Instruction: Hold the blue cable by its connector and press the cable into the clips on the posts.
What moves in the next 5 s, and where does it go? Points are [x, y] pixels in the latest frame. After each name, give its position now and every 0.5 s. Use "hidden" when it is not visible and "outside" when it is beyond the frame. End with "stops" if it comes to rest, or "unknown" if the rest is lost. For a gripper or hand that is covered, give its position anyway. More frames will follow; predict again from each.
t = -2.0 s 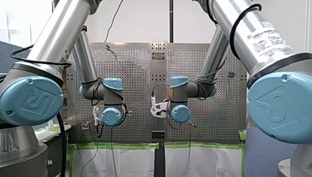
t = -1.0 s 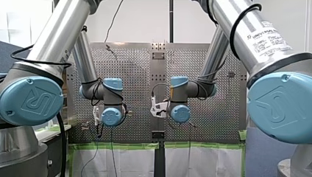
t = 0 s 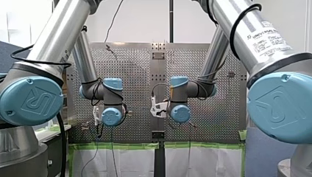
blue cable: [112, 145] [112, 146] [111, 148] [111, 149] [111, 149] [112, 147] [114, 140] [117, 133] [117, 125] [112, 119] [106, 116]
robot's left gripper: [123, 108] [123, 108] [122, 114] [122, 114] [122, 114] [122, 115] [120, 105] [121, 90] [118, 74] [111, 61] [105, 53]
robot's right gripper: [166, 105] [166, 105] [162, 116] [162, 117] [162, 117] [159, 114] [160, 98] [158, 79] [156, 61] [154, 62] [151, 55]

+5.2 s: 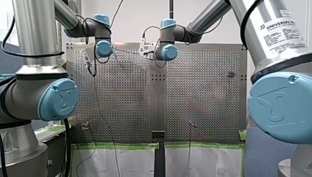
blue cable: [104, 114] [104, 108] [103, 108] [101, 108] [102, 106] [100, 105] [97, 106] [100, 101] [102, 102] stops
robot's left gripper: [102, 51] [101, 45] [98, 47] [99, 51] [97, 50] [95, 51] [94, 52] [96, 48] [97, 50] [98, 54] [97, 57]
robot's right gripper: [148, 55] [145, 45] [144, 42] [142, 45] [144, 47] [150, 50] [150, 51] [152, 45] [155, 47] [153, 54] [153, 54]

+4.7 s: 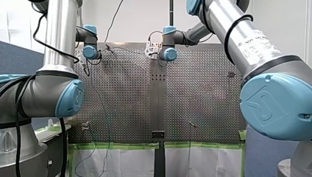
blue cable: [102, 103] [104, 103] [107, 101] [107, 100] [108, 98] stops
robot's left gripper: [98, 55] [97, 58] [100, 61] [100, 58] [100, 49] [104, 41] [104, 45] [104, 45] [104, 45] [111, 44] [115, 45]

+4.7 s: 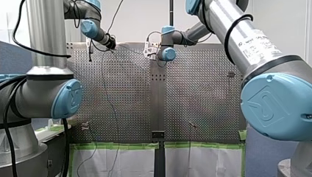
blue cable: [107, 95] [107, 96] [107, 96] [107, 97] [107, 97] [107, 98] [107, 99] [108, 101] [109, 103] [109, 104] [104, 103]
robot's left gripper: [114, 45] [116, 44] [116, 46] [116, 45] [117, 46] [116, 45] [119, 46] [125, 63] [131, 80] [138, 93] [139, 101]
robot's right gripper: [152, 55] [151, 55] [151, 55] [151, 56] [150, 56] [150, 56] [152, 60] [157, 68] [159, 74] [162, 80] [164, 93]

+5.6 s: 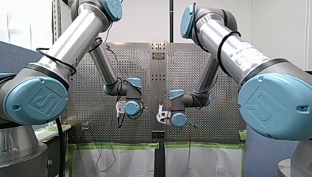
blue cable: [102, 102] [102, 98] [105, 95] [111, 94] [117, 94] [121, 93] [124, 93] [128, 93] [130, 94] stops
robot's left gripper: [140, 106] [144, 113] [153, 122] [163, 131] [170, 135] [176, 129] [178, 135] [181, 131] [183, 126] [182, 126] [186, 129]
robot's right gripper: [172, 117] [181, 123] [190, 127] [199, 131] [206, 130] [207, 131] [212, 133] [216, 129] [219, 127] [220, 126] [221, 128]

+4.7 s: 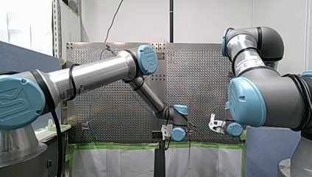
robot's left gripper: [184, 128] [187, 129] [187, 127] [184, 127] [180, 125] [181, 123] [183, 122] [180, 125] [178, 131] [176, 129] [175, 128]
robot's right gripper: [220, 126] [221, 128] [222, 125] [222, 123] [220, 121] [218, 119] [216, 122] [217, 122] [219, 121] [220, 119] [223, 119]

